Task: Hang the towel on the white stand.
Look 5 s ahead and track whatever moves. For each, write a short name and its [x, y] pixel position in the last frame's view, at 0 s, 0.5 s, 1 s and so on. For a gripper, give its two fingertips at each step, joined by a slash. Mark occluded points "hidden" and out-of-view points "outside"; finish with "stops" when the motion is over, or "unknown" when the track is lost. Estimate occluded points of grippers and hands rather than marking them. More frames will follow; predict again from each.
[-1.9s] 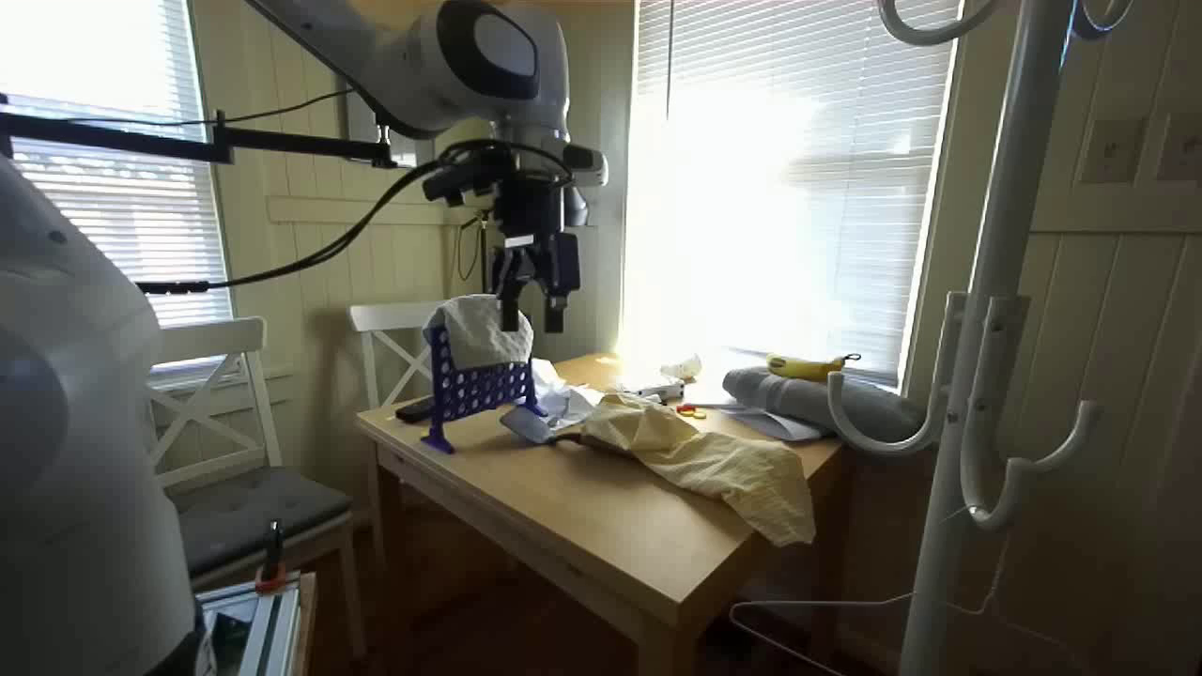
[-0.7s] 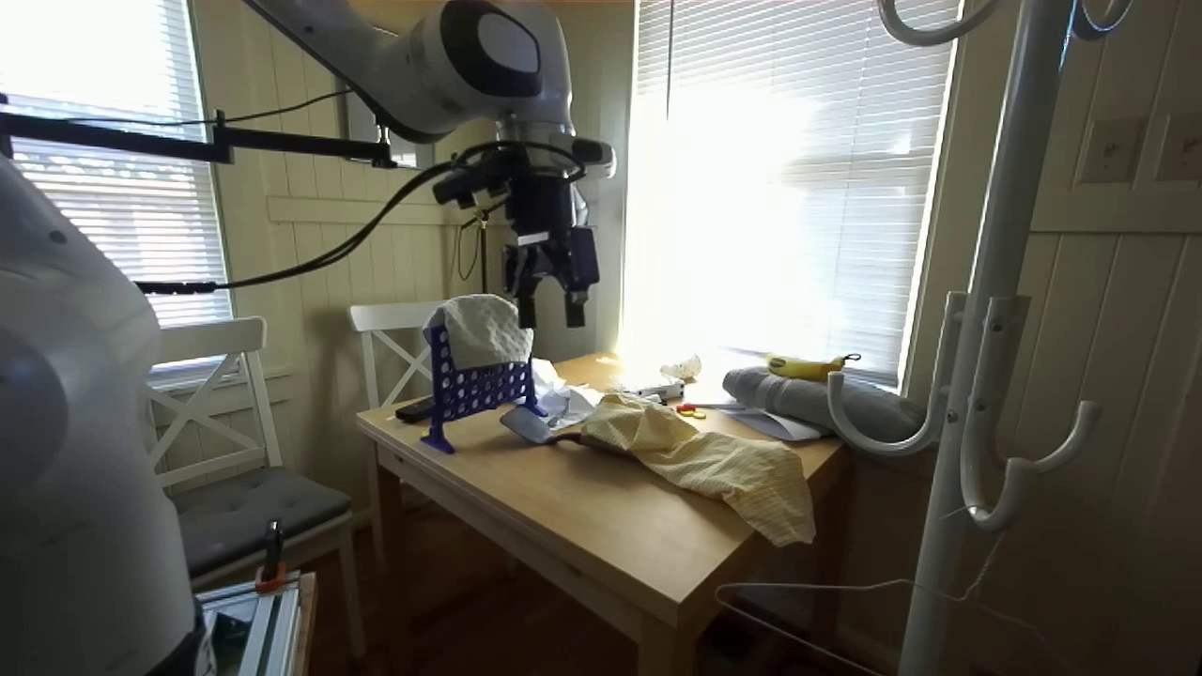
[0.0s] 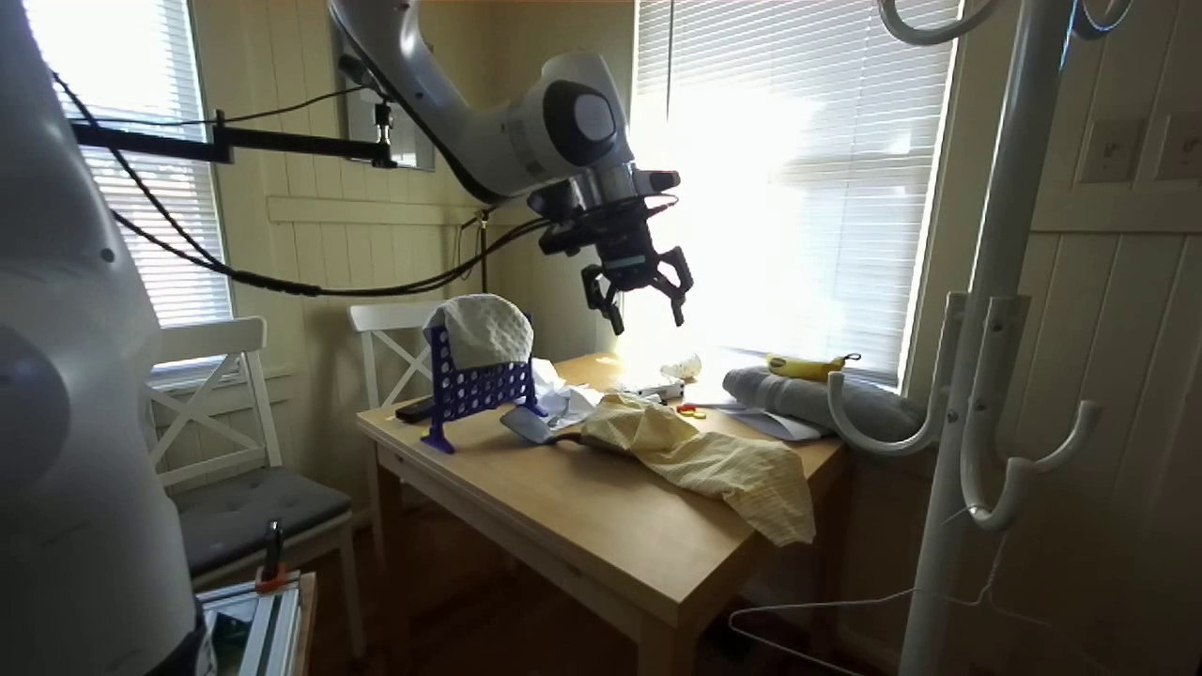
gripper: [679, 324]/[624, 332] [691, 334]/[638, 343] [694, 337]/[641, 345] [709, 361]/[659, 366] [694, 397]/[648, 399] [702, 391]/[656, 395] [687, 400]/[645, 405] [686, 402]/[647, 409] [688, 394]/[650, 403] [690, 405]/[663, 411] [655, 415]/[649, 416]

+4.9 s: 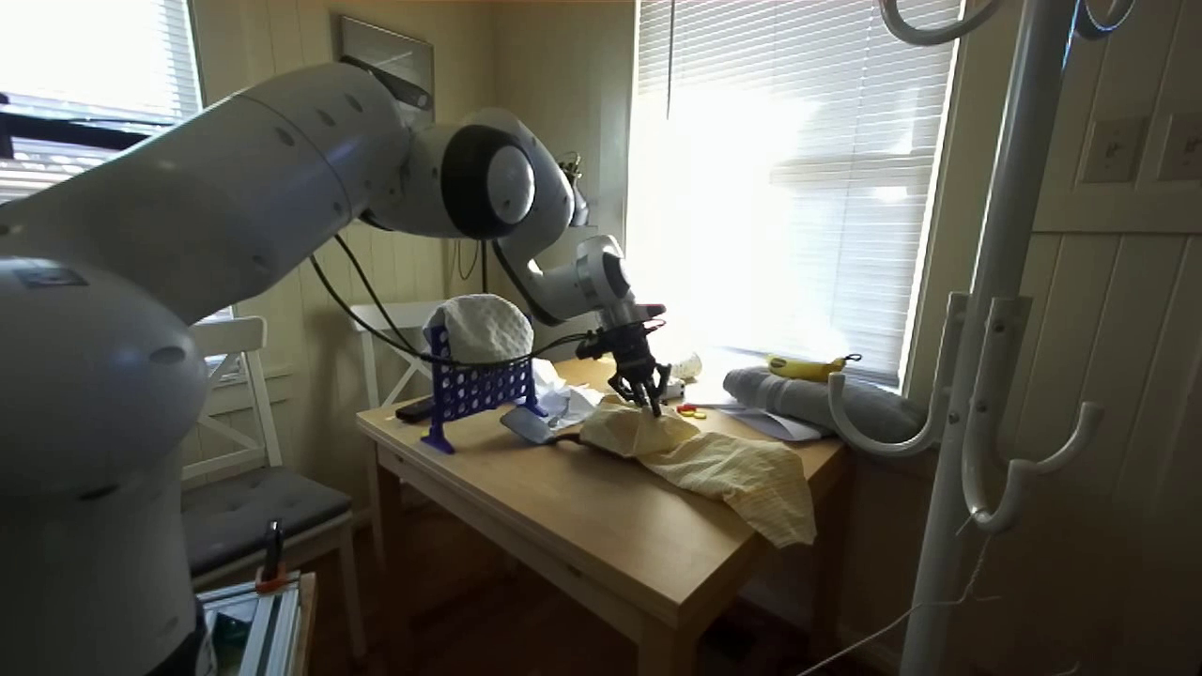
yellow towel: [712, 464] [706, 454] [700, 443] [693, 428] [692, 393] [696, 341] [704, 337] [716, 330] [730, 312] [765, 317] [813, 342]
gripper: [660, 414]/[651, 416] [646, 409]/[645, 409] [649, 323]/[649, 324] [644, 290]/[644, 290] [665, 208]/[665, 209] [649, 80]/[649, 82] [661, 86]/[661, 88] [707, 8]/[706, 9] outside outside outside

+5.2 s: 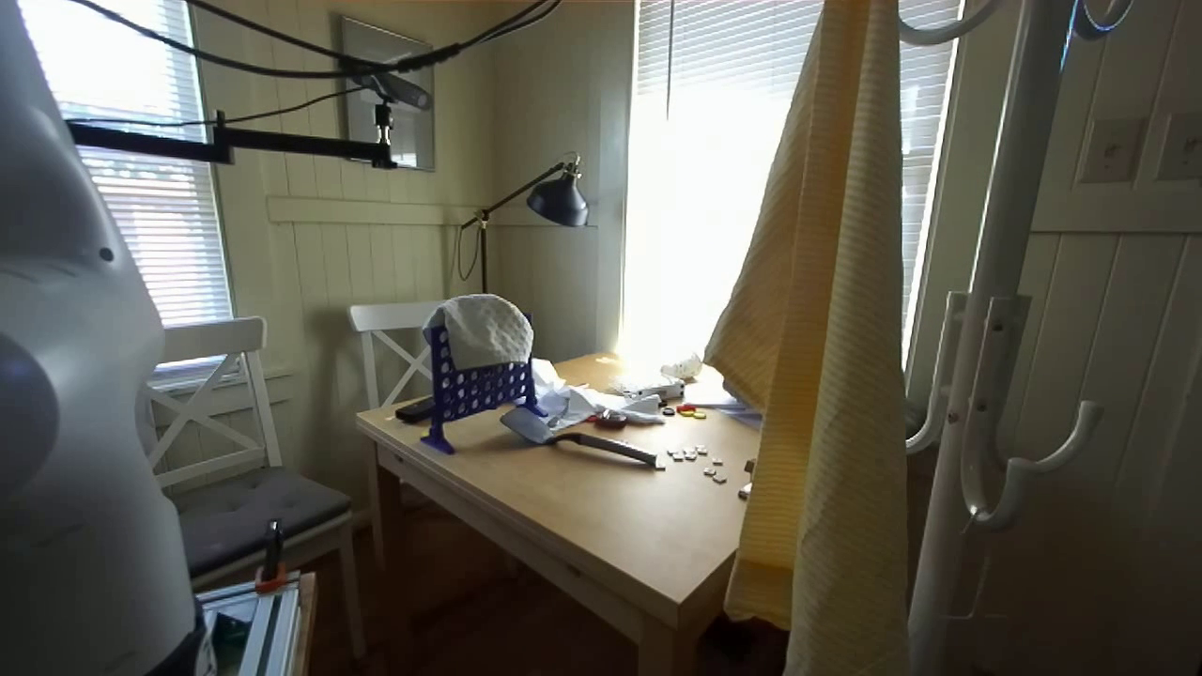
yellow towel: [824, 359] [803, 334] [794, 269] [826, 235] [860, 254] [823, 265] [828, 253] [858, 243] [879, 242] [897, 244] [905, 262]

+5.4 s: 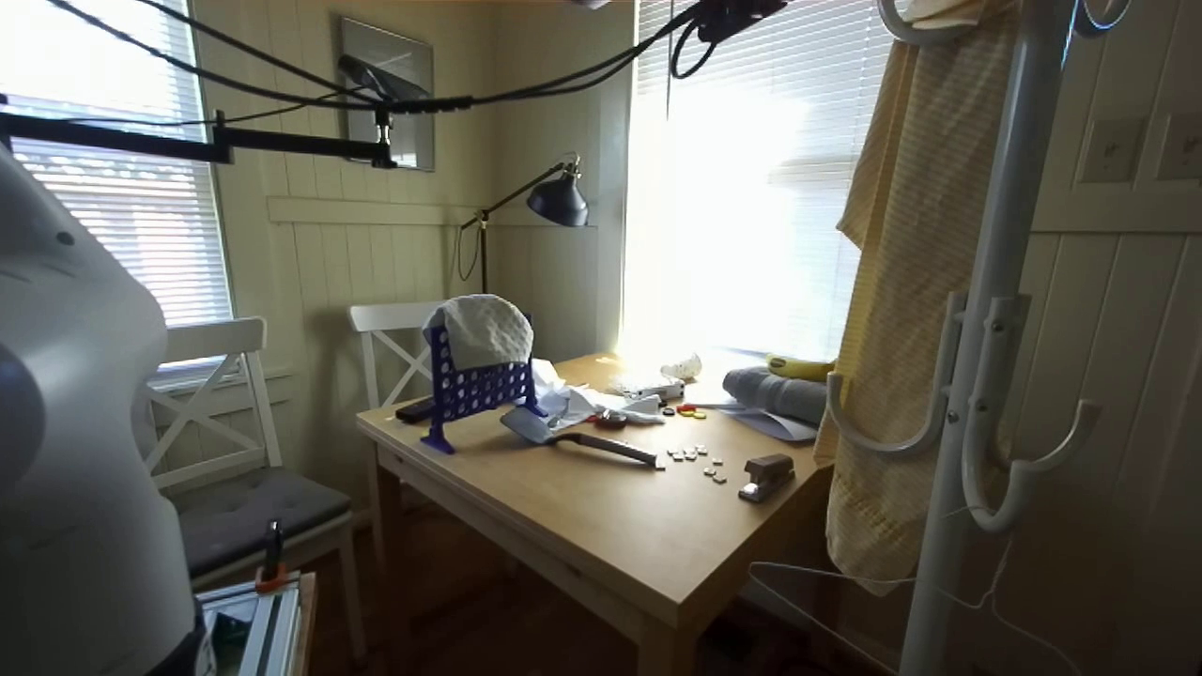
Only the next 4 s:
yellow towel: [911, 276] [912, 279] [913, 281] [912, 276] [912, 250] [913, 225] [914, 208] [917, 201] [921, 194]
gripper: outside [1001, 71]/[1001, 71] [1003, 76]/[1003, 75] [921, 194]/[920, 192] [866, 328]/[866, 327] [887, 421]/[886, 420] [963, 437]/[961, 432] [892, 398]/[873, 379] [856, 393]/[812, 372]

